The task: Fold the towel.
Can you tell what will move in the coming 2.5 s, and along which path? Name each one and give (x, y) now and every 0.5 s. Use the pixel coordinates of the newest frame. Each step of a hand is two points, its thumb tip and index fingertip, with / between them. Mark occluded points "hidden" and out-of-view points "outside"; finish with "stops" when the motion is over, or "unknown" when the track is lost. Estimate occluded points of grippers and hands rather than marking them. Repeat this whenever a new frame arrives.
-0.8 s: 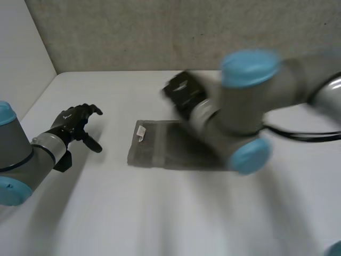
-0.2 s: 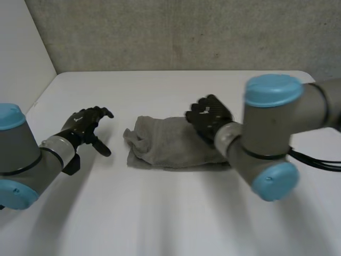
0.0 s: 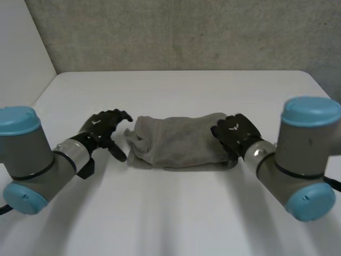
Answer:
gray towel: (181, 142) (181, 142) (188, 143) (180, 145) (172, 146) (167, 147)
left robot hand: (124, 159)/(132, 120) (140, 162)/(150, 124) (132, 156)/(141, 116) (139, 157)/(147, 118) (147, 158)/(153, 121) (151, 158)/(157, 122)
right robot hand: (231, 160)/(213, 131) (232, 161)/(224, 150) (241, 134)/(236, 123) (222, 147)/(213, 124) (203, 160)/(190, 126) (191, 168)/(176, 126)

